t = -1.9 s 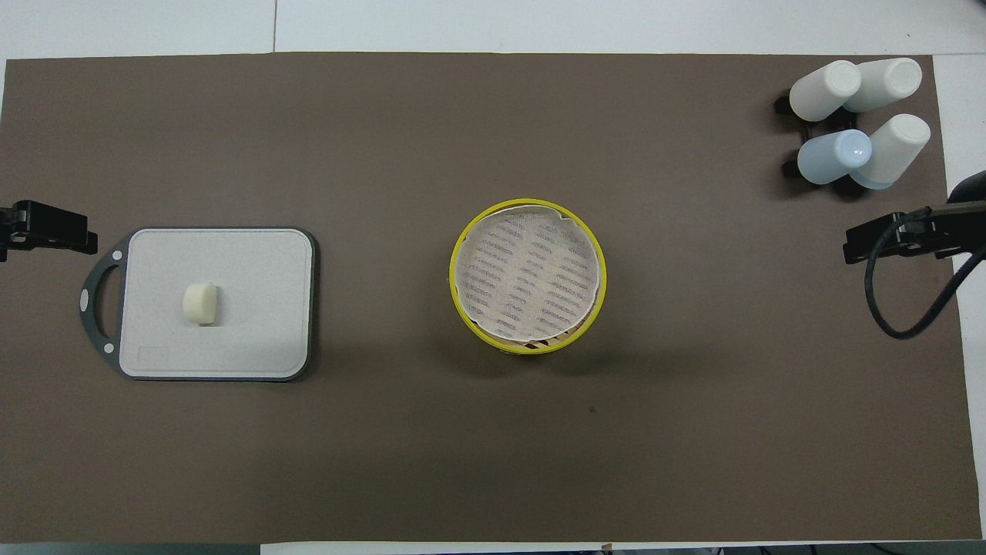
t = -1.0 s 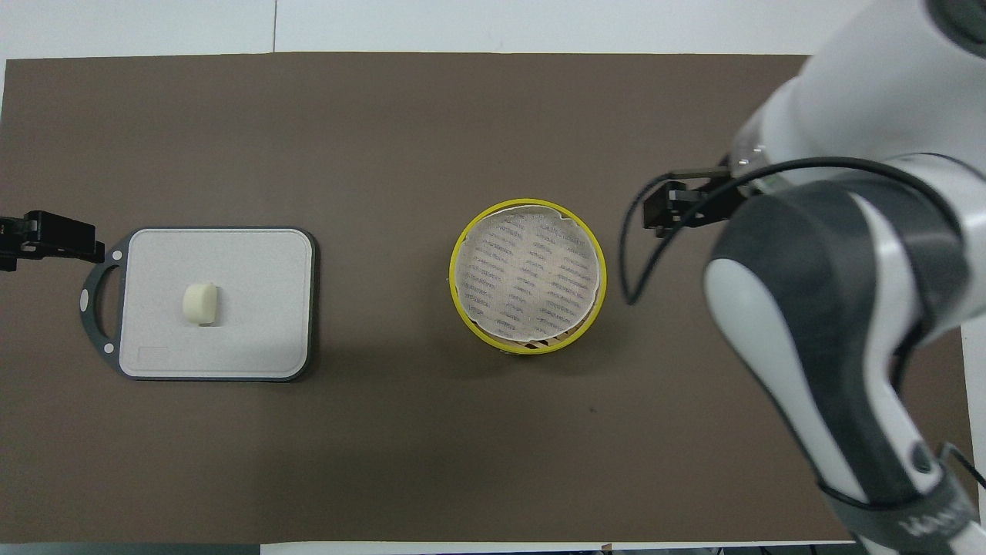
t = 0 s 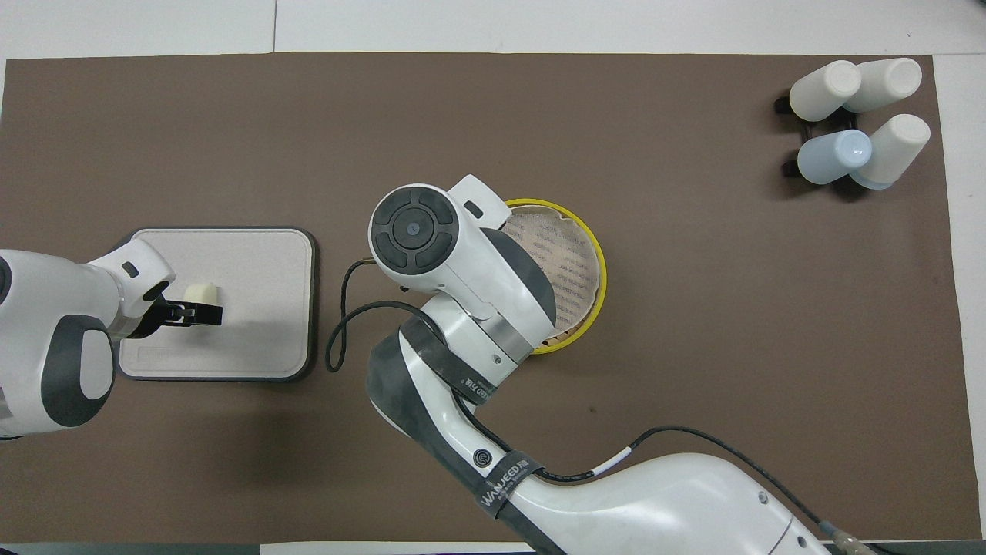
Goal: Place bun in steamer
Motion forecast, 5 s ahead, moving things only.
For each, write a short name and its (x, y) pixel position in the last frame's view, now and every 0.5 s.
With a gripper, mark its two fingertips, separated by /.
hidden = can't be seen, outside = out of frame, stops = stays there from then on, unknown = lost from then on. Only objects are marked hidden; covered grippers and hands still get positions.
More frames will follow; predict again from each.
white bun: (200, 304) (201, 303) (205, 299) (225, 274) (345, 260) hidden hidden (508, 282) (508, 282) (508, 282) hidden
yellow-rimmed steamer lid: (528, 276) (528, 276) (542, 269) (636, 233) (747, 204) (833, 195) (834, 200) (833, 200) (809, 197) hidden (564, 258)
robot's left gripper: (214, 315)/(158, 314) (220, 307)/(168, 300) (209, 302)/(189, 300) (209, 285)/(193, 284) (359, 229)/(341, 235) (501, 267)/(483, 272) (516, 277)/(497, 282) (519, 263)/(464, 277) (333, 223)/(265, 245) (186, 228)/(110, 245) (120, 256)/(40, 266)
robot's right gripper: (480, 265)/(420, 267) (463, 281)/(432, 283) (456, 283)/(451, 284) (539, 246)/(534, 247) (669, 217)/(663, 218) (756, 220)/(750, 222) (751, 225)/(745, 227) (750, 226)/(745, 227) (750, 226)/(745, 227) (616, 223)/(610, 224) (484, 269)/(479, 269)

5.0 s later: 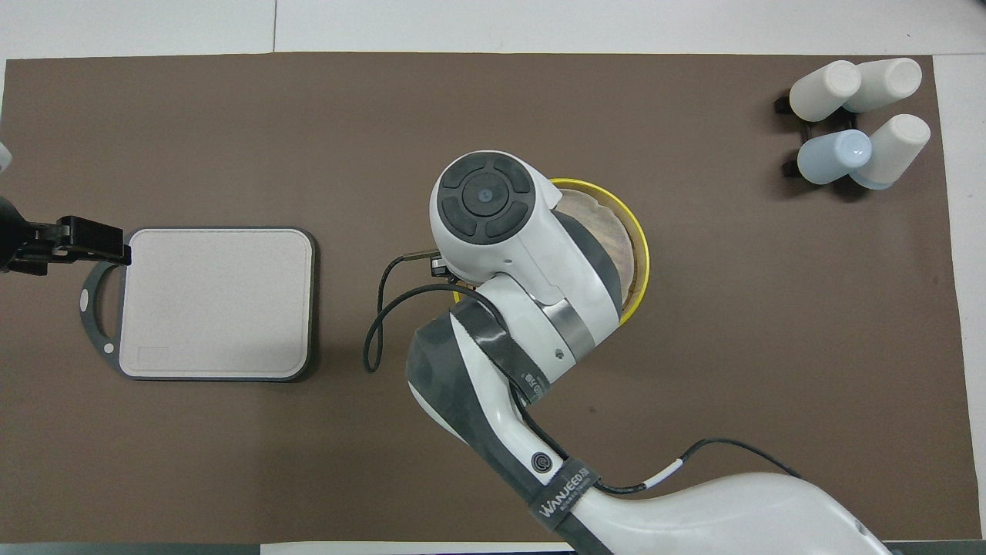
yellow-rimmed steamer lid: (565, 257) (535, 269) (528, 275) stops
robot's left gripper: (121, 254)/(41, 264) (125, 267)/(44, 277) (120, 255)/(38, 259) (114, 246)/(32, 250) (100, 240)/(14, 245) (99, 234)/(14, 236) stops
robot's right gripper: (487, 268)/(482, 269) (461, 278)/(456, 278) (455, 286)/(450, 287) (455, 286)/(444, 287) (510, 270)/(451, 273) (685, 241)/(611, 230) (896, 258)/(810, 258) (910, 250)/(825, 248) (897, 241)/(813, 242) (895, 240)/(813, 237) (911, 229)/(828, 225)

